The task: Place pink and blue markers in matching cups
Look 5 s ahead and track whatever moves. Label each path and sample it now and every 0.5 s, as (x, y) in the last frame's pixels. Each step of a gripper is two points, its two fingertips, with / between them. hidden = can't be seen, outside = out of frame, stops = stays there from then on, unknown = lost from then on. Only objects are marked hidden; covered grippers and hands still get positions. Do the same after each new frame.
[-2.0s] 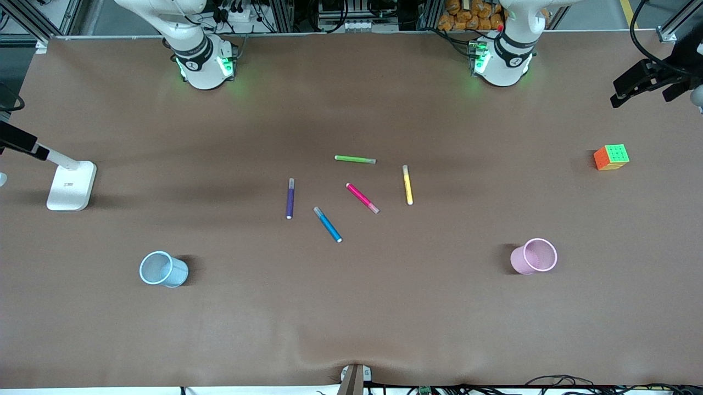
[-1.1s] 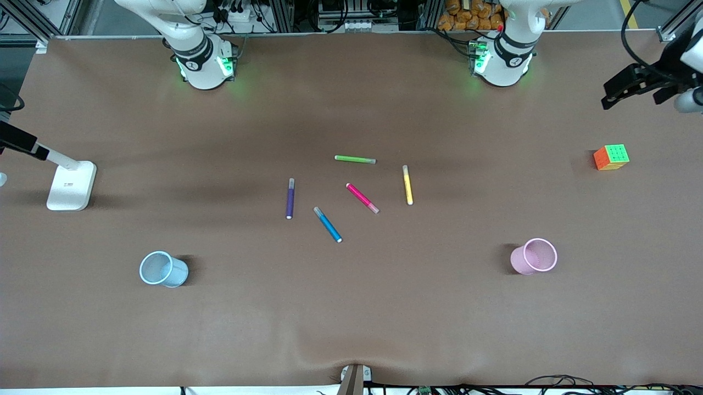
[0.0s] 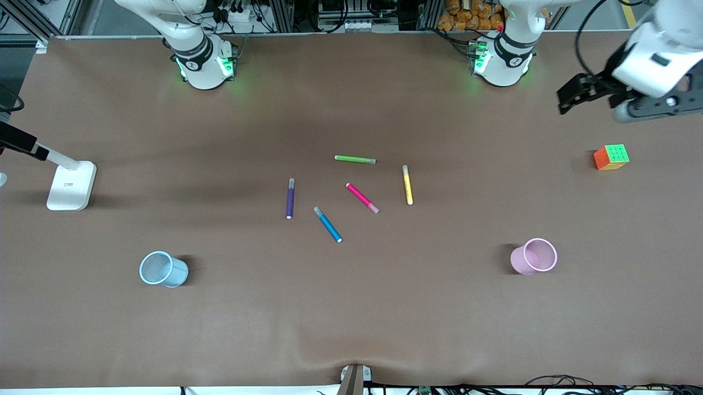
robot's left gripper: (563, 112)/(609, 105) (502, 138)/(544, 128) (443, 158)/(478, 143) (400, 175)/(430, 158) (373, 185)/(398, 166) (361, 186)/(381, 167) (356, 195)/(373, 178) (358, 202)/(372, 187) (363, 206)/(376, 192) (364, 206)/(374, 195) (366, 204)/(371, 199)
robot's right gripper: (5, 151)/(46, 156) (5, 152)/(46, 157) (6, 152)/(47, 158) (9, 154)/(49, 159) (14, 157)/(55, 162) (26, 168)/(65, 172) (29, 169)/(67, 174) (39, 173)/(78, 178) (57, 172)/(95, 175) (76, 175)/(114, 176) (97, 180)/(136, 179)

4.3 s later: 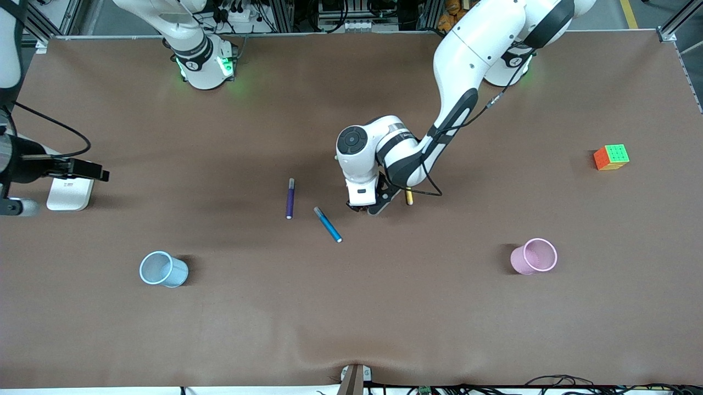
pink marker: hidden hidden hidden (388, 210) (444, 217) hidden hidden (556, 252) (577, 260) hidden hidden
robot's left gripper: (363, 206)/(375, 194) (366, 205)/(373, 197) (369, 207)/(372, 203) (391, 212)/(395, 208) (448, 219)/(453, 214) (503, 232)/(508, 227) (536, 242)/(540, 237) (559, 252)/(563, 246) (578, 261)/(580, 255) (573, 265)/(575, 259) (566, 274)/(576, 250)
robot's right gripper: (68, 175)/(106, 176) (91, 179)/(129, 178) (107, 182)/(146, 179) (115, 183)/(153, 179) (162, 196)/(201, 191) (212, 206)/(249, 200) (262, 215)/(296, 207) (287, 214)/(318, 205) (300, 215)/(326, 206) (306, 216)/(327, 208) (307, 216)/(326, 209)

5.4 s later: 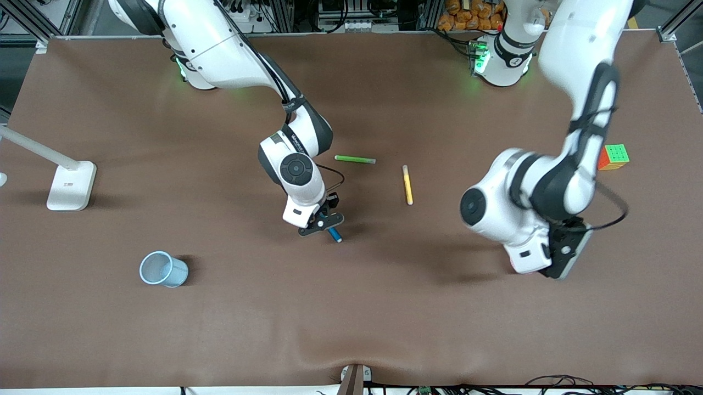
blue marker: (327, 224) (327, 224) (327, 224) (326, 226) (322, 230) (303, 234) (283, 237) (249, 234) (213, 232) (174, 233) (163, 237)
robot's left gripper: (564, 264)/(583, 232) (557, 234)/(585, 204) (554, 197)/(591, 171) (554, 174)/(595, 153) (554, 165)/(597, 147) (585, 149)/(629, 135) (599, 120)/(644, 111) (594, 107)/(639, 99) (586, 106)/(631, 99) (579, 106)/(624, 99) (576, 104)/(621, 97)
robot's right gripper: (311, 217)/(326, 211) (313, 217)/(325, 213) (314, 217)/(324, 213) (316, 217)/(320, 216) (315, 220)/(320, 218) (303, 223)/(308, 221) (282, 224)/(288, 223) (245, 220)/(251, 220) (212, 217)/(218, 218) (176, 216)/(182, 218) (166, 218)/(171, 220)

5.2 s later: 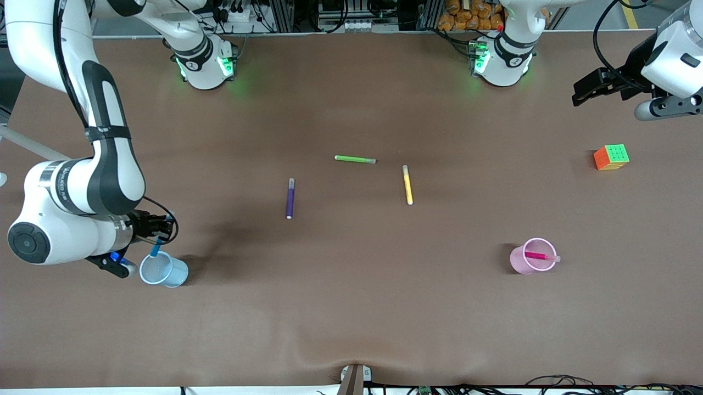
blue marker: (161, 238) (160, 242) (162, 245) (164, 250) (162, 256) (163, 262) stops
robot's left gripper: (576, 103)/(621, 97) (574, 103)/(619, 96) (571, 101)/(617, 93) (575, 104)/(621, 96) (579, 112)/(626, 104) (580, 112)/(626, 104) (579, 112)/(626, 104) (581, 112)/(627, 104) (589, 109)/(635, 100) stops
robot's right gripper: (166, 219)/(171, 222) (165, 226)/(169, 229) (169, 228)/(173, 232) (172, 234)/(176, 237) (171, 240)/(174, 243) (166, 241)/(171, 246) (168, 242)/(175, 250) (157, 241)/(174, 261) (129, 242)/(150, 260) (81, 225)/(116, 236) (37, 197)/(80, 203)

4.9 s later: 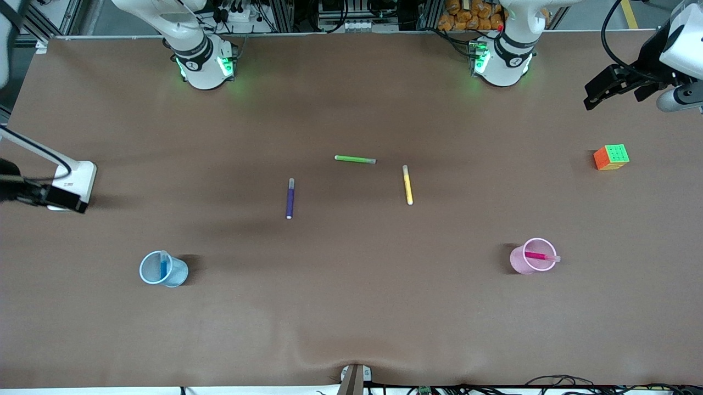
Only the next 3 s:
robot's right gripper: (42, 202)/(84, 208) (3, 170)/(51, 174) outside/(47, 139) (11, 121)/(57, 123) (15, 119)/(61, 121) (23, 120)/(68, 122) (22, 122)/(67, 123)

